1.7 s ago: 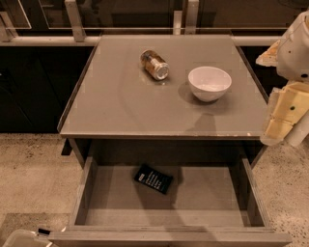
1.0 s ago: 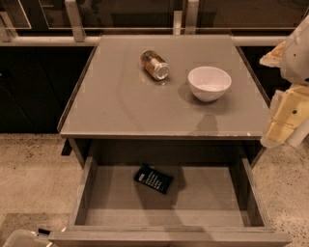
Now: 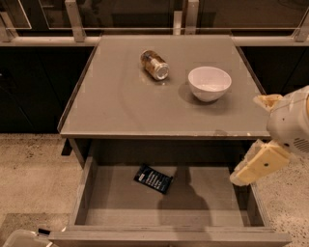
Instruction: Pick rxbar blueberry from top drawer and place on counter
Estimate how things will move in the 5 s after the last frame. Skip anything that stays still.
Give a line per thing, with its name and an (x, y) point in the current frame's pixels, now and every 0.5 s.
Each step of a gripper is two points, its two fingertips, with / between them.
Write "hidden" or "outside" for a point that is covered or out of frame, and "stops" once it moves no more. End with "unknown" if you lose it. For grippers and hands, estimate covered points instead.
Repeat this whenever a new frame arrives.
white gripper with yellow fingers: (233, 180)/(254, 99) (227, 183)/(247, 106) (221, 197)/(246, 122) (215, 215)/(247, 143) (209, 220)/(243, 152) (202, 218)/(235, 155) (195, 216)/(228, 158) (182, 209)/(214, 157) (179, 207)/(211, 157) (173, 203)/(204, 157) (168, 201)/(198, 157)

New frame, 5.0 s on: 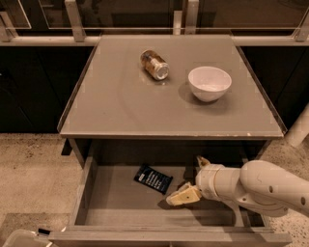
dark blue rxbar blueberry bar: (154, 179) (154, 179) (154, 179) (154, 179) (154, 179) (153, 179) (153, 179) (153, 178) (154, 178) (158, 181) (166, 179)
white gripper with yellow fingers: (168, 201)/(198, 157) (160, 203)/(191, 159) (152, 205)/(183, 161) (147, 205)/(178, 162) (147, 204)/(176, 163) (147, 202)/(175, 164) (147, 198)/(173, 165) (149, 195)/(171, 167) (154, 188)/(166, 173) (158, 190)/(169, 174) (167, 190)/(177, 174)

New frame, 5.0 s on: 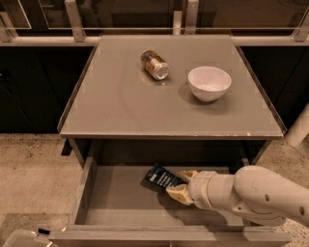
dark blue rxbar blueberry bar: (166, 179) (166, 174) (167, 170) (167, 165) (164, 159) (161, 147) (156, 133) (150, 120) (141, 112) (136, 108) (134, 110)
white gripper with yellow fingers: (167, 190)/(177, 174) (167, 186)/(178, 169) (167, 182)/(178, 164) (167, 178)/(178, 159) (166, 174)/(177, 152) (161, 163)/(173, 139) (156, 148)/(168, 124) (150, 133)/(160, 111) (142, 122)/(151, 103) (138, 117)/(146, 99) (137, 119)/(144, 101)

